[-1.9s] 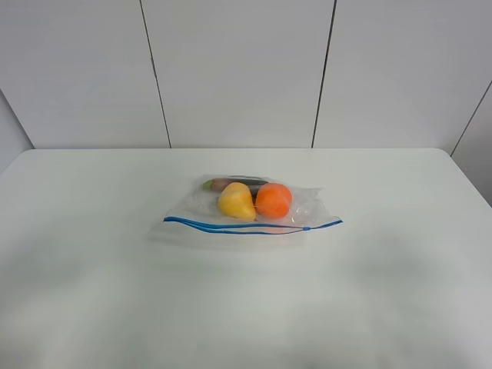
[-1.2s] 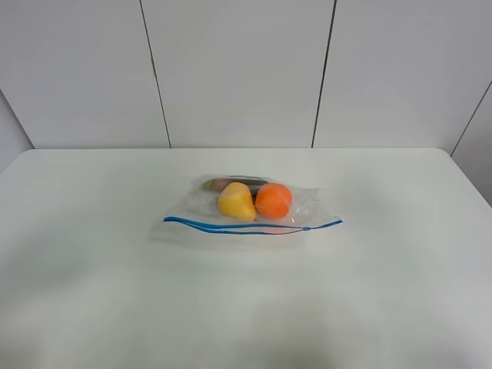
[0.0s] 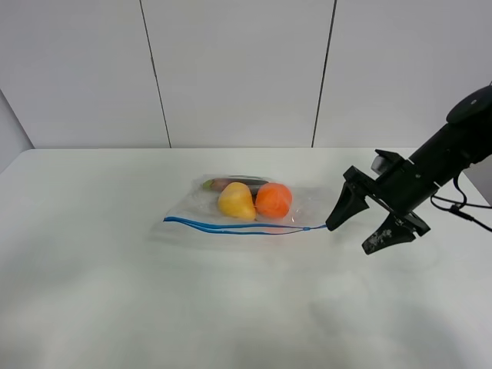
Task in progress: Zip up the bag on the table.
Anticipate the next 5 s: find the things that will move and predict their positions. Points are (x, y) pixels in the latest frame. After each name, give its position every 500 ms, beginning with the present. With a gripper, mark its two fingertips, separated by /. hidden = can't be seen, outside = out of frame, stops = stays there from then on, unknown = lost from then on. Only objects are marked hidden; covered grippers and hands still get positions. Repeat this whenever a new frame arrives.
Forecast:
clear zip bag with produce: (251, 207) (251, 207) (251, 207) (251, 207) (251, 207) (251, 207) (251, 207) (248, 206) (240, 203) (233, 199) (233, 199)
right gripper: (328, 228)/(365, 251) (333, 211)/(362, 241) (334, 206)/(353, 232) (331, 212)/(344, 231) (324, 216)/(335, 232) (320, 220)/(328, 229) (322, 221)/(326, 227) (317, 221)/(321, 226) (301, 217)/(304, 223) (289, 207)/(292, 214) (289, 207)/(292, 214)

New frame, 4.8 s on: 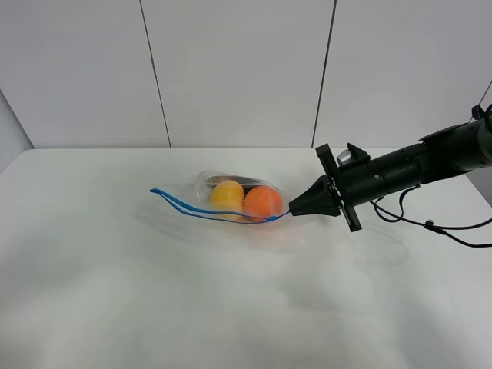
left gripper: outside outside (20, 88)/(48, 157) (133, 114)/(151, 177) (239, 161)/(251, 221) (257, 189)/(268, 242) (266, 205)/(274, 244) (266, 207)/(273, 231) (267, 208)/(275, 229) (268, 211)/(276, 230) (271, 213)/(279, 227)

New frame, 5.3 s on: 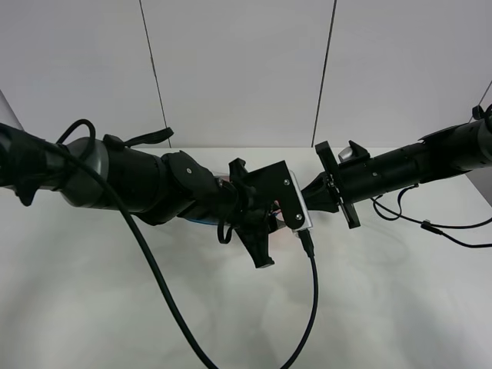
clear zip bag with produce: (234, 200) (234, 200) (234, 198) (234, 196) stops
left gripper: (275, 213)/(283, 224) (276, 214)/(281, 219) (271, 204)/(275, 209) (238, 197)/(241, 201) (204, 189)/(207, 193) (170, 182)/(173, 185) (162, 179)/(165, 182) (153, 171)/(159, 190) (123, 165)/(132, 185) (120, 160)/(138, 181) (87, 188)/(122, 198)

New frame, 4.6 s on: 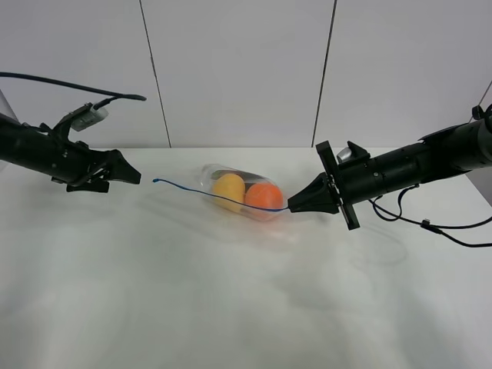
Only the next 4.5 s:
left gripper: (119, 158)/(140, 180) (74, 200)/(115, 205) (38, 246)/(84, 240) (14, 296)/(44, 292) (0, 327)/(20, 323) outside outside outside outside outside
right gripper: (288, 204)/(291, 211) (288, 204)/(291, 211) (288, 204)/(291, 211) (288, 204)/(291, 211) (288, 204)/(291, 211) (286, 198)/(296, 214) (306, 188)/(336, 211) (368, 202)/(410, 208) (409, 244)/(444, 257) (450, 286)/(477, 305)

